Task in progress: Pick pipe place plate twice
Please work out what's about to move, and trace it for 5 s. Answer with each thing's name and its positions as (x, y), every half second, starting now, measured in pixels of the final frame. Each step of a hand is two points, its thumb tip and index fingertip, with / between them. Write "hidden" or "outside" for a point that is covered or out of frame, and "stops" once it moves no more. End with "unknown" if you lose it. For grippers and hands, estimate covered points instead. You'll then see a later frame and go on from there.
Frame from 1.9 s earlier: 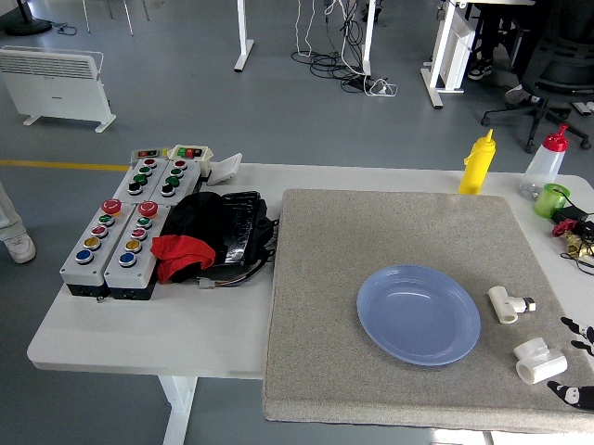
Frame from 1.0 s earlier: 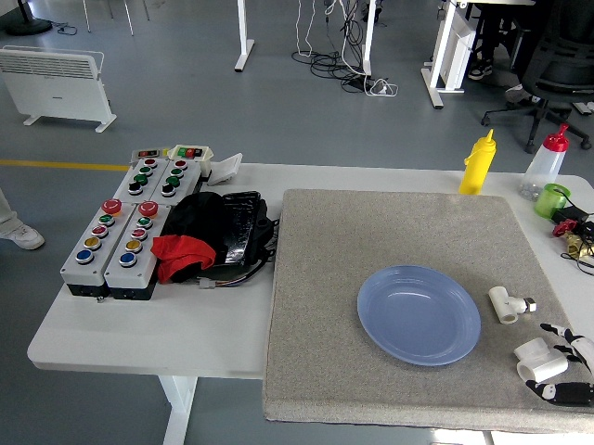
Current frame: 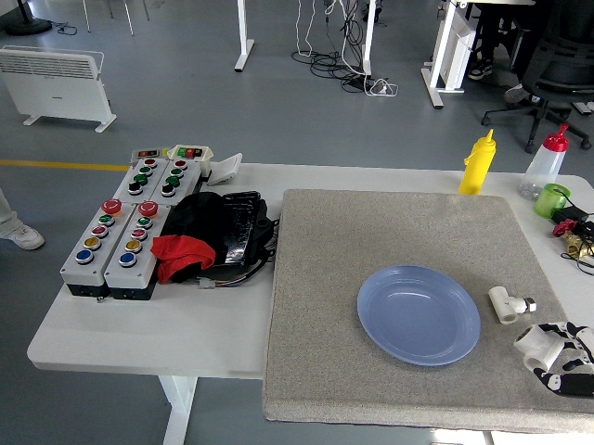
large white pipe tee fitting: (539, 349) (515, 316) (456, 285) (430, 290) (434, 291) (442, 292) stops
black and white robot hand: (535, 371)/(538, 326) (512, 340)/(513, 294) (459, 309)/(449, 264) (436, 311)/(420, 272) (442, 311)/(423, 270) (458, 295)/(441, 246) (482, 299)/(466, 245) (499, 321)/(485, 269) (501, 327)/(487, 281) (500, 327)/(486, 290) (497, 320)/(486, 284)

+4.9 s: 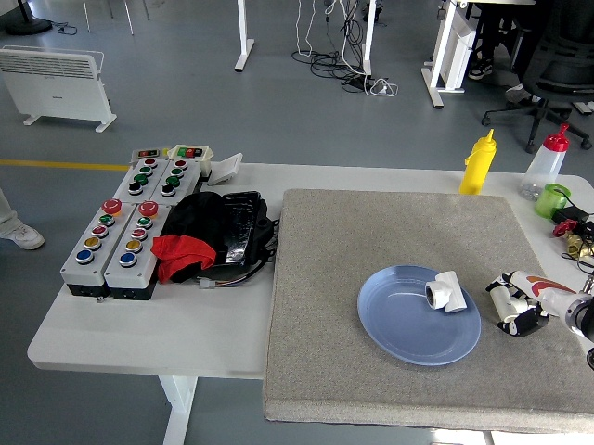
slim white pipe tee with metal cap: (510, 302) (503, 280) (458, 301) (421, 318) (410, 324) stops
black and white robot hand: (498, 324)/(487, 288) (490, 302)/(479, 265) (449, 325)/(431, 286) (416, 345)/(393, 305) (417, 347)/(390, 298) (421, 292)/(409, 235) (490, 223)/(507, 177) outside outside outside outside

